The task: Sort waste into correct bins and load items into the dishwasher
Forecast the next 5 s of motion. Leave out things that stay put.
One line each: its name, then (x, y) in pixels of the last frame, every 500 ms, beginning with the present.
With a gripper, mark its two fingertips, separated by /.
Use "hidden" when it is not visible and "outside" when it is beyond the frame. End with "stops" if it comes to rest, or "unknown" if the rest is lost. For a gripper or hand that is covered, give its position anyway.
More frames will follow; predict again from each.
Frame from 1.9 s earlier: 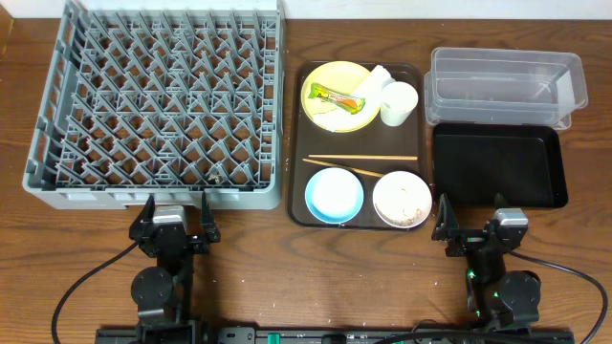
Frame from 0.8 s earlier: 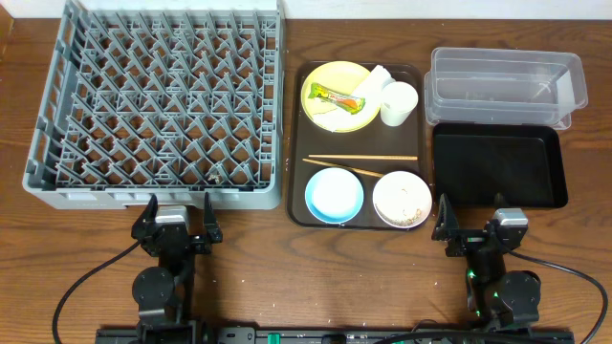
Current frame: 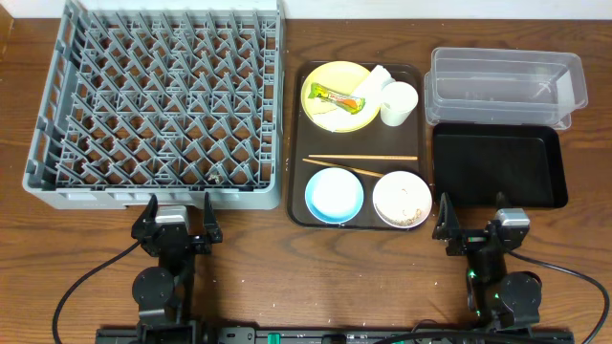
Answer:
white paper napkin: (352, 99) (352, 99) (352, 99) (352, 99) (352, 99) (352, 99) (352, 99) (352, 99) (353, 98) (348, 95) (374, 62)
robot's right gripper: (445, 194)/(496, 194) (441, 193)/(493, 187) (445, 174)/(504, 156) (424, 109)/(480, 85) (354, 80)/(401, 57) (313, 80)/(352, 71) (311, 95)/(347, 107) (324, 96)/(358, 110) (340, 111)/(346, 113) (336, 108)/(336, 108) (354, 71)/(354, 71)

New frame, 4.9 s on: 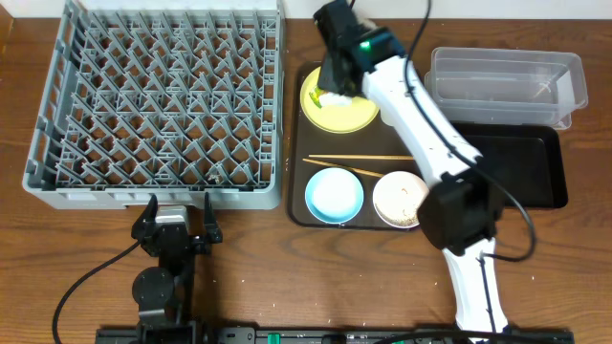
white paper napkin: (350, 63) (469, 60) (489, 90) (485, 91) (483, 93) (483, 93) (483, 93) (483, 93) (483, 93) (483, 93) hidden
green and orange snack wrapper: (334, 88) (334, 88) (334, 88) (334, 88) (334, 88) (334, 88) (333, 93) (407, 78) (484, 71) (473, 87) hidden
robot's right gripper: (344, 82)/(344, 82) (472, 53)/(472, 53) (486, 63)/(500, 85) (433, 32)/(458, 51) (313, 44)/(345, 56) (321, 71)/(346, 85) (334, 96)/(337, 97) (383, 65)/(383, 65) (494, 74)/(495, 75) (482, 68)/(501, 86) (433, 113)/(453, 119)

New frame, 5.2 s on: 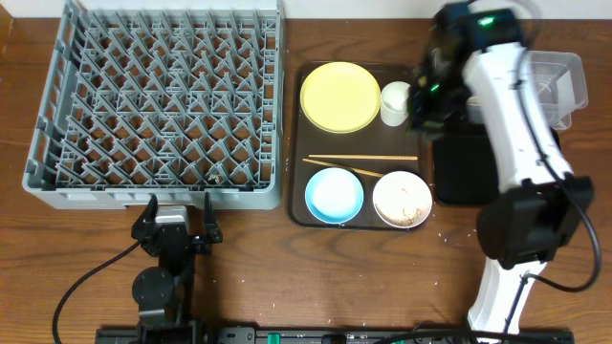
pinkish white bowl: (402, 199) (402, 199) (403, 198) (413, 191) (438, 170) (463, 153) (488, 147) (491, 141) (497, 133) (503, 139) (501, 148)
robot's right gripper: (405, 139)/(419, 142) (374, 176)/(388, 176) (373, 195)/(384, 195) (381, 200)/(381, 200) (386, 188)/(386, 188) (449, 139)/(449, 139) (477, 138)/(477, 138) (481, 137)/(481, 137) (489, 134)/(489, 134) (496, 138)/(496, 138) (495, 139)/(495, 139)

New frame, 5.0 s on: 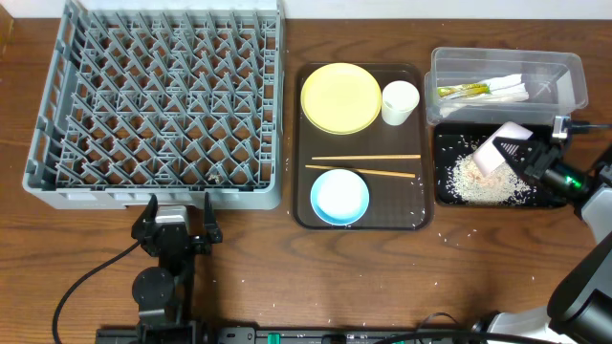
pinkish white bowl: (501, 148) (466, 149) (421, 175) (403, 200) stops
robot's right gripper: (495, 139)/(495, 139) (440, 135)/(440, 135) (391, 172)/(391, 172) (375, 201)/(375, 201) (373, 206)/(384, 206) (366, 181)/(374, 180) (360, 167)/(371, 164) (360, 163)/(373, 161) (378, 151)/(387, 151) (491, 131)/(503, 138) (488, 122)/(532, 148)

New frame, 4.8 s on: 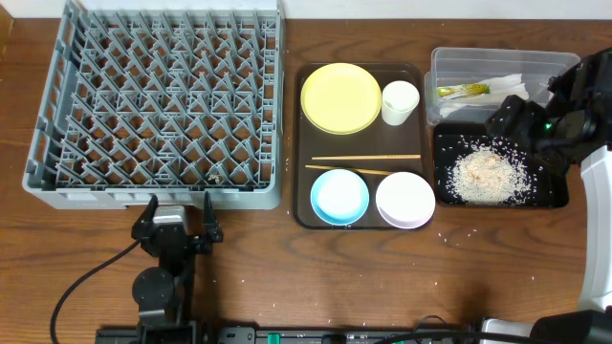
robot's left gripper: (157, 199)/(205, 195) (164, 191)/(209, 183) (225, 153)/(269, 144) (282, 161)/(325, 163) (299, 176)/(332, 180) (302, 181)/(330, 184) (310, 183)/(334, 187) (309, 189)/(330, 192) stops

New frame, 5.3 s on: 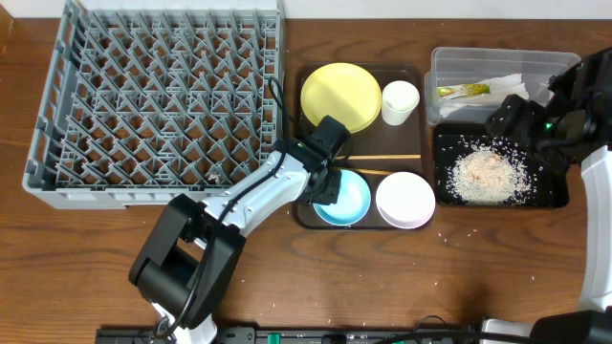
light blue bowl: (341, 197) (342, 192) (321, 161) (265, 108) (223, 56) (223, 65) (224, 75) hidden hidden hidden hidden
robot's left gripper: (314, 193)/(323, 194) (316, 197)/(317, 197) (287, 147)/(288, 147) (220, 99)/(222, 99) (208, 55)/(209, 55) (215, 66)/(216, 66) (213, 67)/(214, 67) (235, 77)/(237, 79) (247, 104)/(268, 115) (245, 107)/(276, 114) (242, 131)/(273, 135)

